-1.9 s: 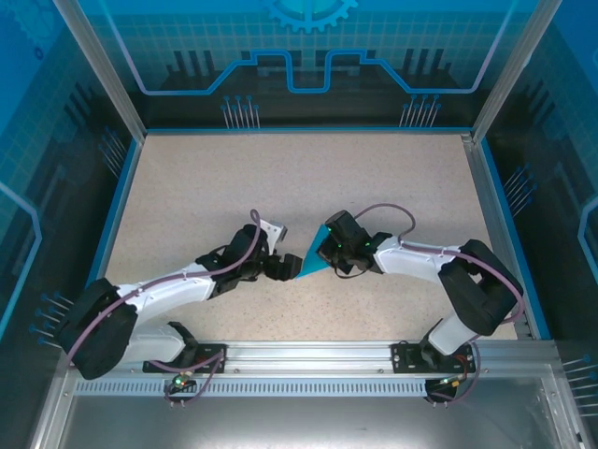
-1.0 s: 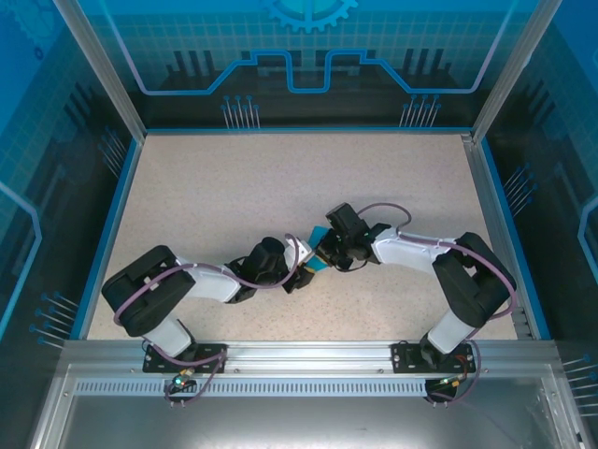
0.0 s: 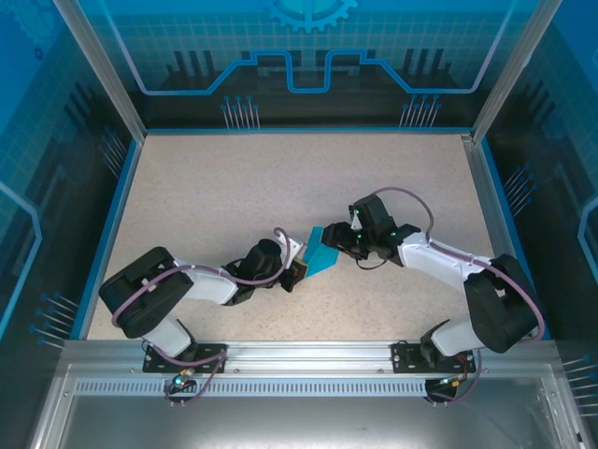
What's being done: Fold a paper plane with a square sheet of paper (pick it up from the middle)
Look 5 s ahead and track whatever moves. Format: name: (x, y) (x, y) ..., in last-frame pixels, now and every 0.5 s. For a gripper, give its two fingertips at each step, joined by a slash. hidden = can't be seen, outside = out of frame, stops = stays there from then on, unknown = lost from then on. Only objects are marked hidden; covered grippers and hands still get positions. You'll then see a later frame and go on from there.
robot's right gripper: (324, 240)/(338, 247) (319, 251)/(331, 254) (314, 251)/(325, 254) (314, 253)/(324, 256) (316, 252)/(326, 256) (320, 253)/(328, 256) stops

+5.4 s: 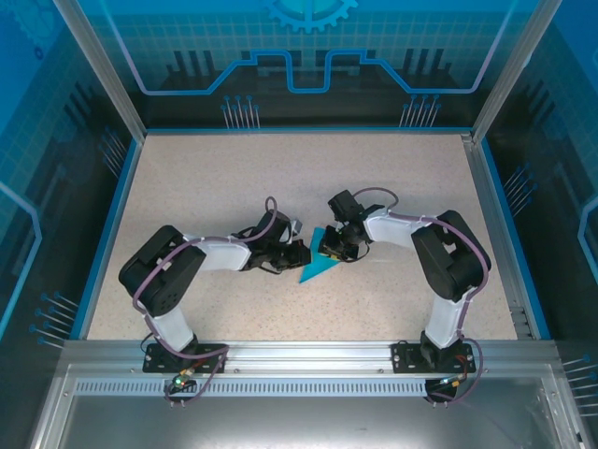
robot's left gripper: (309, 261)/(310, 260) (314, 250)/(316, 250) (311, 256)/(313, 256) stops
robot's right gripper: (323, 254)/(330, 257) (323, 255)/(330, 257) (323, 255)/(330, 257) (324, 255)/(330, 258) (323, 253)/(330, 256) (319, 242)/(321, 243) (318, 254)/(319, 254) (326, 249)/(326, 249) (320, 246)/(320, 246) (337, 232)/(337, 232) (317, 246)/(317, 246)

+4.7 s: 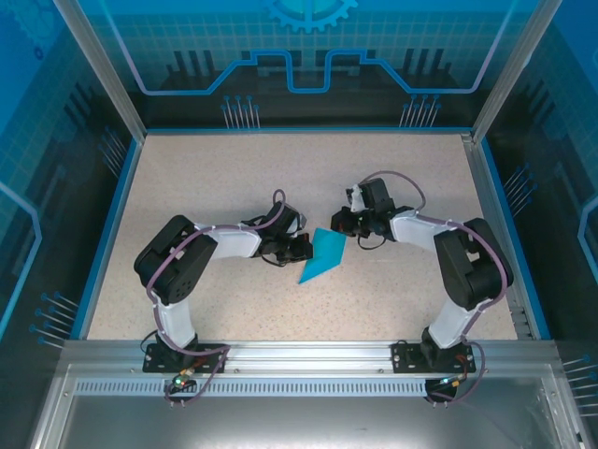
robot's left gripper: (310, 257)/(310, 257) (310, 257)/(310, 257) (310, 257)/(310, 257) (310, 257)/(310, 257) (310, 258)/(310, 258) (310, 258)/(310, 258) (310, 258)/(310, 258) (310, 258)/(310, 258) (307, 255)/(310, 255) (316, 261)/(319, 260) (313, 269)/(316, 268)
robot's right gripper: (331, 226)/(331, 226) (319, 254)/(319, 254) (326, 246)/(326, 246) (320, 235)/(320, 235) (321, 237)/(321, 237) (332, 229)/(332, 229) (333, 218)/(333, 218) (320, 252)/(320, 252) stops

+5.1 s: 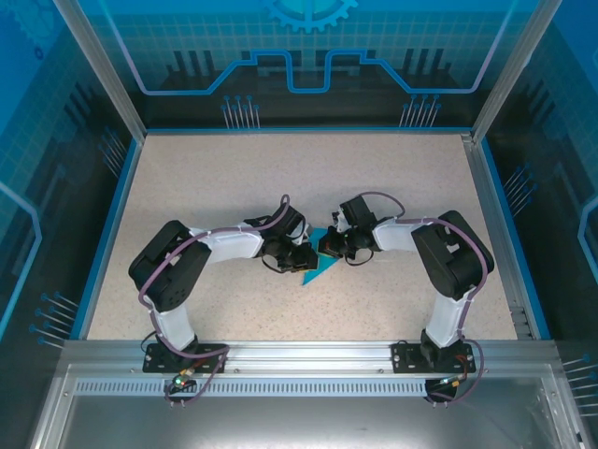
robot's left gripper: (312, 269)/(316, 269) (309, 273)/(313, 272) (308, 273)/(311, 273) (308, 275)/(312, 275) (307, 278)/(311, 277) (307, 280)/(310, 280) (305, 285)/(306, 285) (300, 289)/(301, 289) (308, 276)/(308, 276) (304, 281)/(304, 281) (304, 281)/(305, 281)
robot's right gripper: (320, 252)/(320, 252) (320, 252)/(320, 252) (319, 252)/(319, 252) (319, 252)/(319, 252) (319, 252)/(319, 252) (318, 252)/(318, 252) (318, 252)/(318, 252) (318, 252)/(318, 252) (318, 252)/(318, 252) (318, 250)/(318, 250) (311, 263)/(311, 263)

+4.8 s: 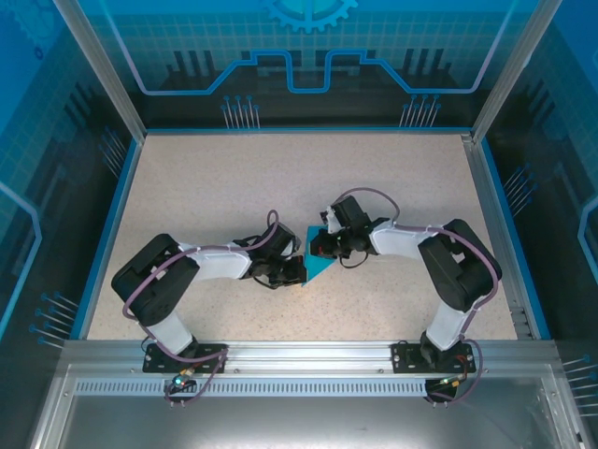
robot's right gripper: (311, 252)/(311, 252) (309, 268)/(309, 268) (309, 269)/(309, 269) (309, 269)/(309, 269) (310, 265)/(310, 265) (320, 245)/(320, 245) (333, 226)/(333, 226) (312, 246)/(312, 246) (309, 260)/(309, 260) (316, 248)/(316, 248) (335, 222)/(335, 222)

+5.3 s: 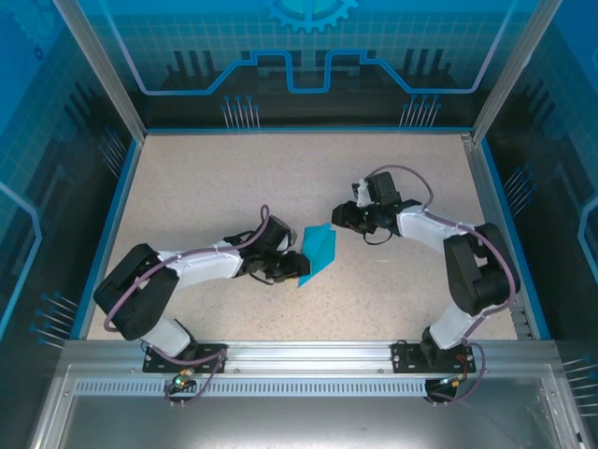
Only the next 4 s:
blue folded paper: (317, 250) (316, 250) (313, 248) (311, 231) (308, 209) (303, 211) (297, 213) (273, 223) (265, 237)
robot's left gripper: (297, 275)/(308, 273) (269, 251)/(292, 242) (266, 254)/(289, 241) (264, 248)/(283, 231) (287, 235)/(296, 221) (295, 222)/(297, 218) (290, 224)/(291, 224) (268, 221)/(268, 221) (260, 235)/(262, 236)
robot's right gripper: (333, 220)/(341, 223) (315, 251)/(325, 255) (310, 247)/(316, 249) (309, 233)/(309, 233) (305, 205)/(306, 205) (304, 206)/(304, 206) (310, 208)/(320, 215) (339, 223)/(363, 229) (355, 230)/(382, 237)

